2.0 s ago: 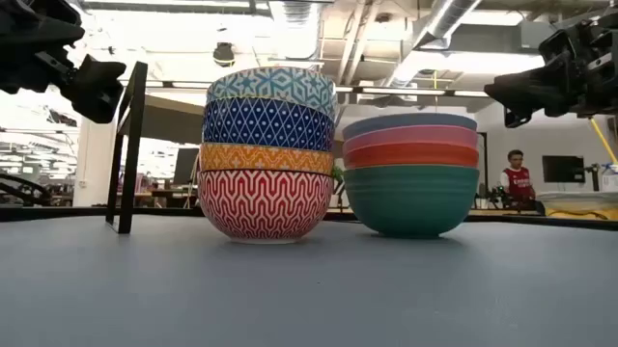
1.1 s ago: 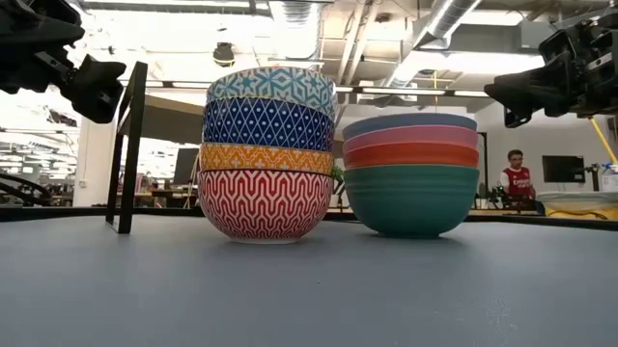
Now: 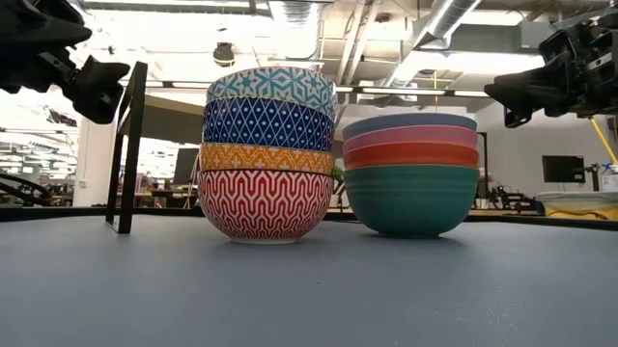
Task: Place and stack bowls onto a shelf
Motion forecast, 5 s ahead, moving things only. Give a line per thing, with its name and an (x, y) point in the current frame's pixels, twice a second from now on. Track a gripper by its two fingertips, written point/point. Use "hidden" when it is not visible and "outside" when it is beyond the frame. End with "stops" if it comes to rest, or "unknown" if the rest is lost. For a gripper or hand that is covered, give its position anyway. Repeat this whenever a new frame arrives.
wooden shelf with black frame: (245, 143) (245, 143) (233, 101) (243, 141) (233, 137) (221, 133) (213, 134) (208, 135) (224, 140) stops
robot's left gripper: (121, 66)/(84, 35) (138, 79)/(120, 42) outside (124, 129)/(137, 97) (93, 118)/(112, 84) (85, 111)/(105, 77) (70, 108)/(94, 79) (62, 104)/(88, 76) (105, 88)/(118, 57) (87, 109)/(109, 66) (89, 10)/outside
robot's right gripper: (499, 86)/(487, 94) (499, 86)/(487, 94) (496, 87)/(485, 95) (496, 87)/(485, 95) (496, 87)/(485, 95) (496, 87)/(485, 95) (493, 88)/(483, 96) (491, 90)/(481, 97) (490, 90)/(481, 98) (490, 90)/(481, 98) (484, 81)/(478, 95)

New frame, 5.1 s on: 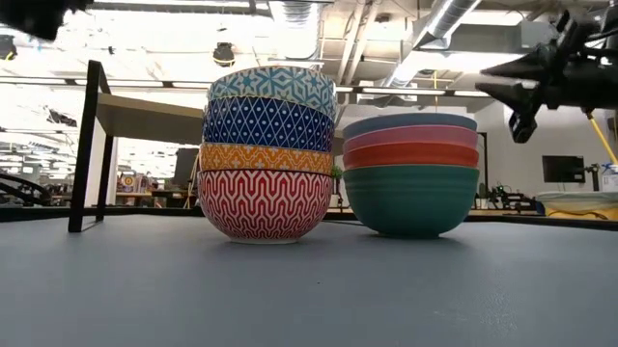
light blue star-patterned bowl: (271, 106) (271, 106) (271, 106) (271, 106) (271, 106) (271, 106) (271, 106) (271, 106) (271, 106) (275, 98) (284, 104)
robot's left gripper: outside outside outside outside outside outside (287, 77)/(293, 59) (295, 100)/(295, 87) (298, 126)/(295, 116) (290, 140)/(289, 137) (291, 136)/(290, 135)
robot's right gripper: (483, 73)/(477, 88) (492, 35)/(484, 54) (483, 66)/(477, 83) (483, 67)/(480, 80) (477, 56)/(477, 69) (462, 97)/(463, 112) (466, 107)/(468, 120) (469, 109)/(470, 122) stops

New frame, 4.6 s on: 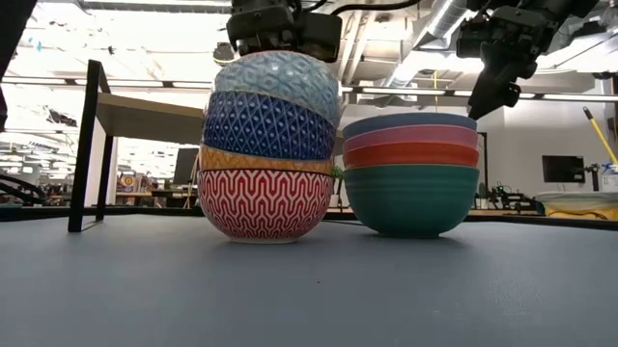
light blue star-patterned bowl: (276, 96) (286, 106) (300, 95) (284, 40) (231, 28) (185, 64) (174, 85) (172, 92) stops
robot's left gripper: (287, 145)/(286, 144) (291, 130)/(291, 130) (296, 107)/(296, 107) (284, 48)/(284, 48) (220, 23)/(220, 23) (167, 76)/(167, 76) (156, 92)/(156, 92) (153, 100)/(157, 99) (158, 76)/(171, 68) outside (251, 25)/outside

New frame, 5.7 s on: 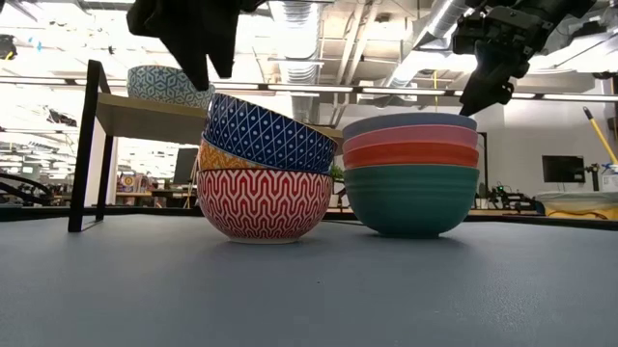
navy diamond-patterned bowl: (269, 141) (272, 136) (273, 139) (273, 139) (273, 139) (273, 139) (274, 137) (278, 110) (286, 16) (242, 7) (233, 18)
robot's left gripper: (208, 89)/(226, 78) (195, 124)/(213, 119) (235, 88)/(242, 80) (253, 45)/(231, 15) (262, 102)/(241, 83) (271, 117)/(258, 107) (262, 134)/(260, 132) (271, 89)/(271, 89) outside outside (251, 32)/(251, 32)

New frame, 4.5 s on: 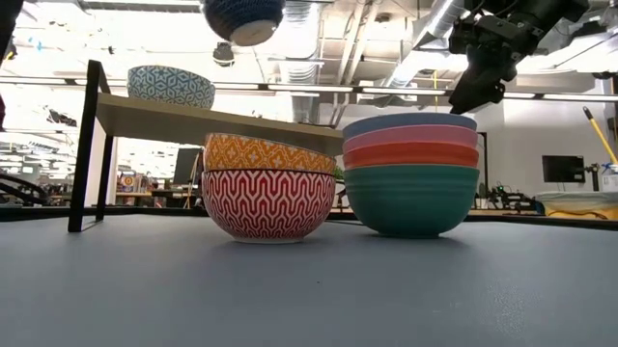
navy diamond-patterned bowl: (242, 7) (233, 18) (217, 25) (193, 27) (169, 30) (178, 47) (182, 54) (180, 58) (176, 61) (174, 63) (171, 66)
robot's left gripper: outside (251, 32)/(251, 32) outside outside (182, 16)/(182, 15) (177, 38)/(177, 38) (182, 43)/(182, 43) (178, 46)/(178, 46) (181, 46)/(181, 46) (175, 54)/(175, 54) (173, 55)/(173, 55)

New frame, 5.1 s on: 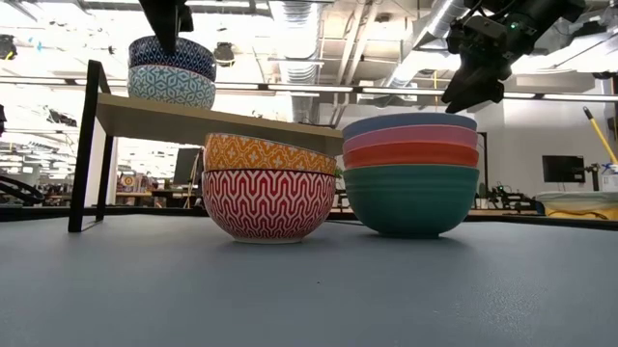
robot's left gripper: (173, 54)/(173, 54) (175, 60)/(175, 60) (174, 60)/(173, 56) (186, 53)/(183, 44) outside (276, 43)/(264, 29) (287, 110)/(272, 98) (261, 137)/(241, 125) (261, 145)/(241, 133) (255, 153)/(240, 144) (247, 160)/(232, 152)

